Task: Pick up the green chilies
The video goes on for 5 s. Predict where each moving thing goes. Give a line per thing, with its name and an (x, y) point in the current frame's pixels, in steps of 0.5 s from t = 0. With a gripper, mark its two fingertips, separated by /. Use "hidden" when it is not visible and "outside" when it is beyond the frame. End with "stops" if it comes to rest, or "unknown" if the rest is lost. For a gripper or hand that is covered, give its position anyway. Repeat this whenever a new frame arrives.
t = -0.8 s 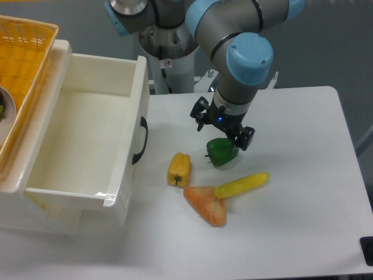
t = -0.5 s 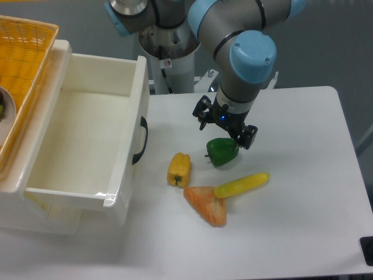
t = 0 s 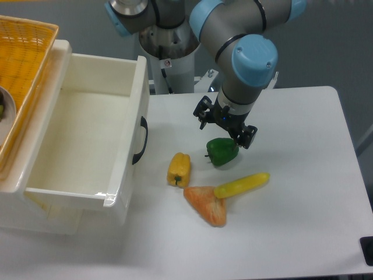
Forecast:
gripper: (232, 147)/(203, 128) (233, 146)/(204, 129) (232, 147)/(208, 126) (234, 163)/(213, 140) (233, 163)/(214, 139) (230, 160)/(212, 136) (228, 158)/(211, 135) (228, 159)/(211, 136) (228, 160)/(211, 138) (226, 158)/(215, 145) (233, 158)/(223, 146)

